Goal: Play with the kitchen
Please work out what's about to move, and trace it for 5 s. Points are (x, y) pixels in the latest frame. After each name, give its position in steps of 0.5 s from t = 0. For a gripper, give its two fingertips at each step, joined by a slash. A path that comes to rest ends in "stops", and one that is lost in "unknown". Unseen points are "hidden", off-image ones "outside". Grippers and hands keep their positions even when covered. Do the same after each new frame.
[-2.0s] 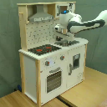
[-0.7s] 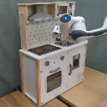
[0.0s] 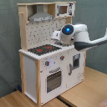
gripper: (58, 41)/(68, 44) (56, 44)/(65, 46) (52, 47)/(62, 48) (49, 49)/(59, 49) (46, 51)/(55, 51) (44, 53)/(53, 53) (44, 56)/(52, 55) (44, 58)/(52, 56) (44, 60)/(52, 58) (45, 63)/(51, 60) (46, 65)/(53, 62)

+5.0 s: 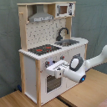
gripper: (46, 65)/(53, 62) (46, 65)/(53, 62) (44, 65)/(50, 63) (45, 64)/(48, 63) (47, 64)/(47, 64) (47, 64)/(47, 64) (47, 64)/(47, 64) (47, 64)/(47, 64) (47, 64)/(47, 64) (47, 64)/(47, 64) (45, 61)/(48, 67)

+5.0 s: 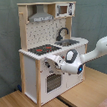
gripper: (45, 61)/(48, 67) (45, 63)/(48, 70) (46, 64)/(48, 71) (47, 63)/(48, 71) (48, 63)/(49, 71) (50, 64)/(51, 72) (54, 66)/(54, 74) (57, 66)/(57, 73) (61, 66)/(60, 73) (63, 65)/(62, 72) (65, 63)/(63, 71)

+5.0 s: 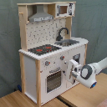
white oven door with window: (54, 82) (54, 82) (54, 82) (54, 82) (54, 82) (55, 82) (56, 83) (57, 85) (58, 86) (59, 87) (60, 87)
gripper: (65, 63)/(63, 71) (62, 64)/(61, 72) (60, 65)/(59, 74) (58, 65)/(58, 73) (58, 69)/(58, 69) (59, 69)/(59, 69) (61, 70)/(61, 70) (62, 72)/(62, 72) (63, 74)/(63, 74) (64, 75)/(64, 75) (64, 75)/(64, 76)

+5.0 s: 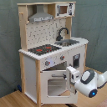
gripper: (64, 75)/(64, 76) (64, 72)/(65, 80) (63, 71)/(64, 80) (61, 70)/(62, 79) (59, 69)/(61, 77) (58, 67)/(61, 74) (57, 64)/(61, 71) (58, 62)/(63, 68) (59, 57)/(64, 63) (60, 53)/(67, 59) (63, 50)/(70, 55)

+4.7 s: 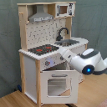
gripper: (61, 52)/(68, 58) (64, 49)/(71, 55) (66, 48)/(74, 53) (68, 47)/(77, 51) (70, 49)/(79, 53) (71, 53)/(81, 56) (72, 55)/(81, 58) (71, 57)/(81, 59) (71, 59)/(80, 61) (71, 62)/(80, 63) (71, 64)/(80, 66)

